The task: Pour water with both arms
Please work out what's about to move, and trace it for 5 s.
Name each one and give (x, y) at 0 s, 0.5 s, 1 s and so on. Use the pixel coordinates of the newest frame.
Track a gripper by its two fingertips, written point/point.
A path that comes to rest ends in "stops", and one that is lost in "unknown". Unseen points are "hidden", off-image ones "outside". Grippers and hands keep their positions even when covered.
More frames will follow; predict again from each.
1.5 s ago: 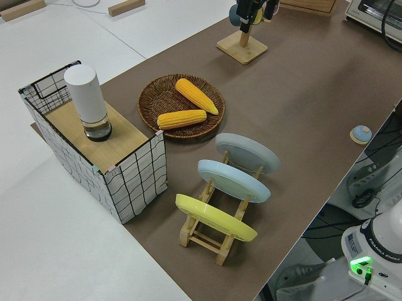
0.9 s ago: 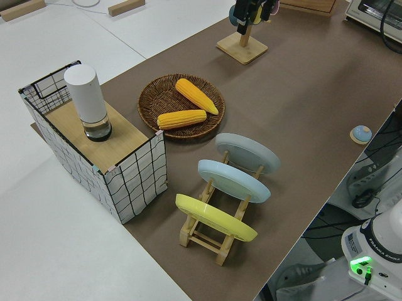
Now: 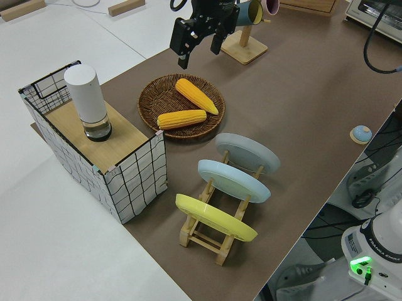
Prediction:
white and clear water bottle: (89, 103) (89, 103) (89, 103) (89, 103) (89, 103) (88, 103) (87, 102) (86, 101) (84, 100) (103, 78) (126, 52)
left gripper: (183, 67)/(215, 53) (151, 87)/(185, 69) (118, 106)/(155, 86) (97, 115)/(133, 94) (81, 116)/(118, 95) (74, 115)/(106, 96) (74, 111)/(100, 96) (73, 110)/(99, 95) (72, 109)/(98, 94) (90, 84)/(115, 70) (110, 56)/(136, 42)
right gripper: outside outside (295, 0)/(303, 11) (288, 2)/(296, 9) (276, 6)/(283, 5) (269, 8)/(275, 4) (269, 8)/(272, 6) (271, 7)/(274, 5) (272, 6)/(276, 3) outside outside

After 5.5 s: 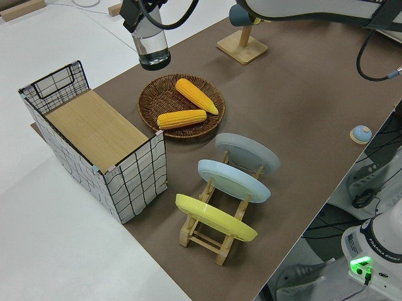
white and clear water bottle: (146, 28) (193, 30) (240, 32) (263, 38) (272, 47) (280, 55) (283, 59) (282, 60) (289, 63) (309, 68) (320, 74)
pink mug: hidden hidden (320, 37) (312, 48) (298, 66) (284, 85) (279, 91) stops
left gripper: (129, 29)/(155, 16) (179, 35)/(201, 22) (229, 41)/(247, 28) (254, 49)/(270, 35) (262, 57)/(278, 43) (271, 65)/(286, 51) (273, 68)/(288, 54) (272, 70)/(287, 55) (279, 72)/(293, 58) (299, 76)/(312, 62) (310, 81)/(322, 67)
right gripper: outside outside (330, 32)/(335, 30) (323, 42)/(327, 41) (310, 59)/(315, 58) (298, 76)/(303, 76) (289, 77)/(301, 80) (288, 66)/(308, 72) (296, 50)/(316, 56) outside outside

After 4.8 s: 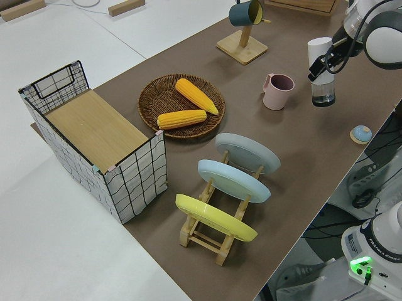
white and clear water bottle: (322, 71) (318, 79) (314, 86) (311, 87) (308, 88) (306, 89) (306, 89) (306, 89) (306, 87) stops
left gripper: (312, 78)/(323, 64) (308, 85)/(320, 71) (305, 91)/(317, 77) (302, 93)/(314, 79) (299, 94)/(311, 80) (297, 95)/(310, 81) (297, 95)/(310, 81) (297, 95)/(310, 80) (297, 93)/(310, 79) (297, 90)/(310, 76) (296, 89)/(309, 76)

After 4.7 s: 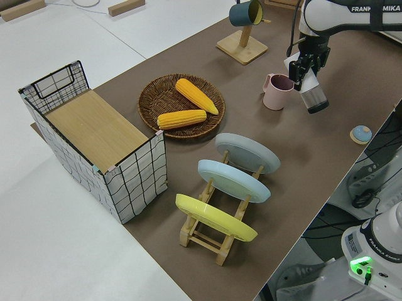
white and clear water bottle: (307, 83) (305, 84) (303, 86) (295, 84) (263, 67) (232, 50) (198, 40) (158, 51) (118, 61) (96, 77) (87, 98)
left gripper: (297, 88)/(310, 75) (296, 90)/(309, 76) (294, 92)/(307, 78) (286, 90)/(299, 76) (254, 74)/(269, 60) (222, 58)/(239, 45) (187, 50)/(206, 36) (145, 61)/(167, 47) (104, 73)/(129, 57) (83, 88)/(108, 73) (75, 107)/(100, 92)

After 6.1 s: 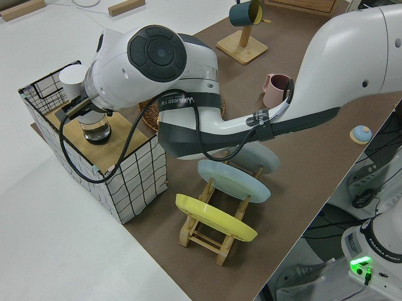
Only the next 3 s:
left gripper: (70, 118)/(107, 95) (82, 117)/(120, 94) (94, 116)/(134, 93) (108, 113)/(149, 91) (147, 90)/(182, 70) (186, 66)/(216, 49) (220, 46)/(246, 30)

